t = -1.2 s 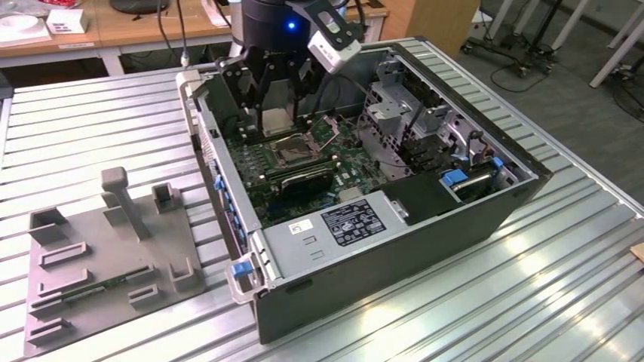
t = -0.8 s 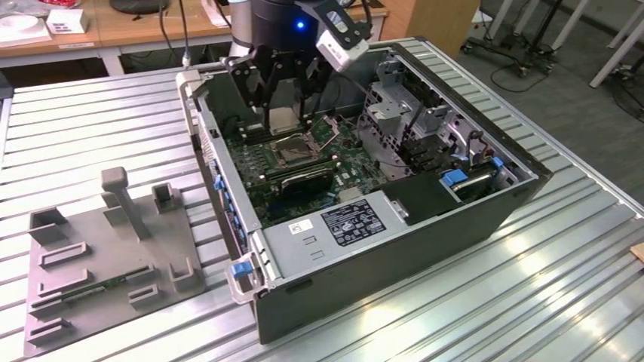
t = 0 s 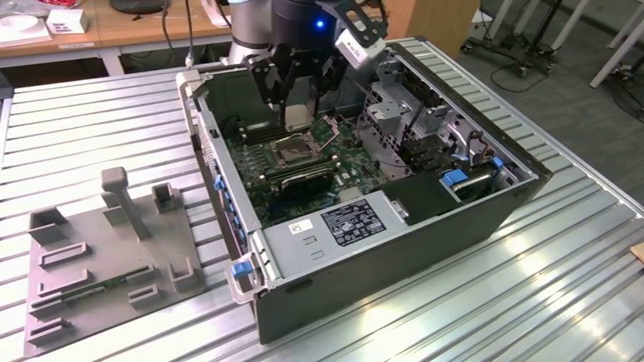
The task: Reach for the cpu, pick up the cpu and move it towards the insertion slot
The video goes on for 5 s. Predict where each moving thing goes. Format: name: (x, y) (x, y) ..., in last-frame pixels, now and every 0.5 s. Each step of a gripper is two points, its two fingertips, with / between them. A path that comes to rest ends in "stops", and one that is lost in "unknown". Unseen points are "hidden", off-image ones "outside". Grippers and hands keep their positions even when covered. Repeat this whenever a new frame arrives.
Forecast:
silver square CPU: (298, 116) (303, 114) (307, 113) (312, 112) stops
black two-finger gripper: (283, 126)/(315, 118) (288, 125)/(320, 117) (292, 123)/(324, 116) (297, 122)/(329, 115) stops

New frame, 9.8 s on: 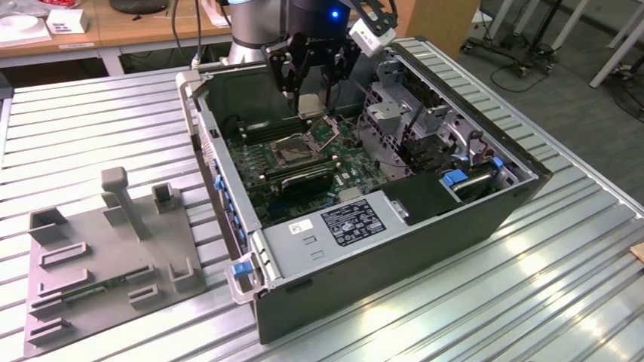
silver square CPU: (311, 104) (310, 103) (308, 102) (307, 101) (305, 100) (304, 99) (301, 97) (299, 96) stops
black two-finger gripper: (296, 113)/(327, 107) (295, 111)/(326, 105) (294, 110)/(324, 104) (292, 109)/(323, 103) (291, 108)/(322, 102) (290, 107)/(320, 100) (288, 105)/(318, 99) (286, 103)/(315, 97) stops

